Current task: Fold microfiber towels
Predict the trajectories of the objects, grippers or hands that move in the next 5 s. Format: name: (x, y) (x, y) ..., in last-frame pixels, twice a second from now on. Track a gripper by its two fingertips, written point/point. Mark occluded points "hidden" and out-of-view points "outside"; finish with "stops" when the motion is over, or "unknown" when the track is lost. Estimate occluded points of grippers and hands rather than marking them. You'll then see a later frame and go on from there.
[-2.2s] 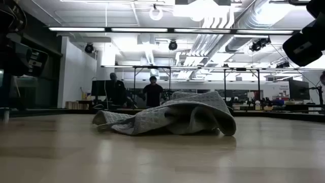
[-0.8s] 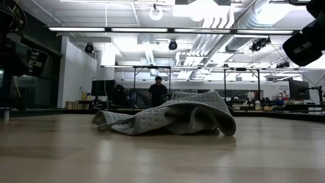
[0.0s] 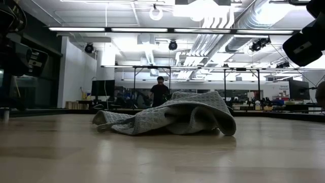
robot's left gripper: (21, 74)/outside (21, 74)/outside (21, 74)/outside (21, 74)/outside (24, 74)/outside (24, 73)/outside (42, 57)/(23, 47) (59, 21)/(43, 7) (97, 40)/(86, 30) (81, 61)/(65, 52) (73, 66)/(55, 56)
robot's right gripper: outside outside outside outside/(311, 9) outside/(311, 8) (291, 4)/(273, 21) (269, 17)/(259, 32) (262, 14)/(254, 28) outside/(229, 13) (186, 36)/(184, 47) (182, 53)/(182, 60)

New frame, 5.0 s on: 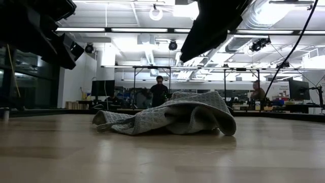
grey waffle-weave microfiber towel: (174, 116) (174, 116) (174, 116) (174, 116) (176, 116) (176, 116) (177, 117) (176, 117) (173, 116) (172, 113) (179, 104)
robot's left gripper: (73, 66)/(55, 56) (61, 62)/(38, 52) (57, 62)/(33, 50) (58, 63)/(35, 52) (57, 65)/(34, 54) stops
robot's right gripper: (182, 53)/(182, 60) (181, 76)/(181, 80) (176, 69)/(177, 73) (188, 104)/(188, 103) (185, 99)/(184, 99) (188, 100)/(187, 100) (190, 134)/(189, 130) (185, 131)/(186, 128) (180, 124)/(181, 124) (173, 88)/(173, 88) (201, 81)/(202, 81)

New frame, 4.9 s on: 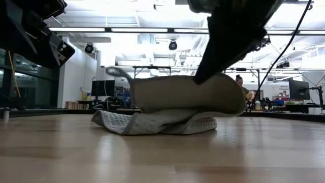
grey waffle-weave microfiber towel: (178, 105) (183, 101) (189, 102) (194, 103) (196, 102) (195, 101) (194, 99) (194, 99) (199, 109) (199, 121) (199, 121)
robot's left gripper: (56, 66)/(34, 55) (58, 66)/(35, 55) (70, 61)/(50, 52) (89, 102)/(75, 105) (103, 103)/(91, 107) (101, 107)/(87, 111) (112, 115)/(99, 121) (104, 119)/(104, 119) (103, 119)/(103, 120) stops
robot's right gripper: (197, 81)/(197, 81) (217, 78)/(218, 78) (244, 74)/(245, 74) (245, 71)/(245, 71) (241, 67)/(241, 68) (240, 66)/(240, 66) (234, 61)/(234, 61) (234, 61)/(234, 61) (253, 77)/(255, 78) (265, 79)/(267, 83) (250, 100)/(252, 105)

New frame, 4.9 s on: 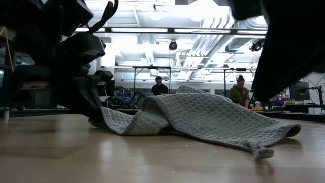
robot's right gripper: (254, 95)/(256, 101) (239, 105)/(239, 110) (234, 103)/(237, 115) (240, 134)/(245, 142) (245, 150)/(248, 154) (265, 128)/(258, 134) (260, 97)/(248, 102) (294, 142)/(266, 136) (282, 163)/(260, 154) (263, 156)/(262, 156) (230, 132)/(230, 132)

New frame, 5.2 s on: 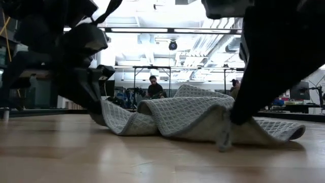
grey waffle-weave microfiber towel: (200, 119) (211, 107) (189, 92) (169, 82) (166, 77) (166, 74) (172, 75) (172, 77) (175, 75) (175, 73) (178, 69)
robot's left gripper: (103, 112)/(103, 112) (116, 91)/(116, 91) (117, 59)/(117, 59) (115, 40)/(115, 40) (116, 27)/(116, 27) (113, 24)/(113, 24) (112, 21)/(112, 21) (113, 29)/(113, 29) (123, 30)/(123, 30) (125, 27)/(125, 27) (127, 19)/(127, 19)
robot's right gripper: (232, 119)/(232, 119) (236, 71)/(236, 71) (231, 48)/(231, 48) (219, 25)/(219, 25) (218, 20)/(218, 20) (218, 16)/(218, 16) (218, 15)/(218, 15) (216, 19)/(217, 19) (218, 21)/(218, 21) (220, 22)/(220, 22) (219, 12)/(219, 12)

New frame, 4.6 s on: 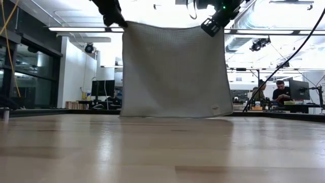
grey waffle-weave microfiber towel: (175, 72) (178, 68) (175, 69) (169, 74) (159, 71) (155, 57) (164, 47) (163, 81) (163, 108) (163, 117) (159, 123)
robot's left gripper: (126, 24)/(126, 24) (127, 19)/(127, 19) (127, 20)/(127, 20) (122, 26)/(122, 26) (114, 6)/(114, 6) outside outside (60, 5)/(60, 5) (88, 66)/(88, 66) (93, 72)/(93, 72) (98, 70)/(97, 71)
robot's right gripper: (220, 22)/(220, 22) (221, 9)/(221, 9) (216, 9)/(216, 9) (206, 20)/(207, 20) (202, 9)/(202, 9) outside outside outside (221, 23)/(221, 23) (213, 54)/(213, 54) (208, 82)/(208, 82)

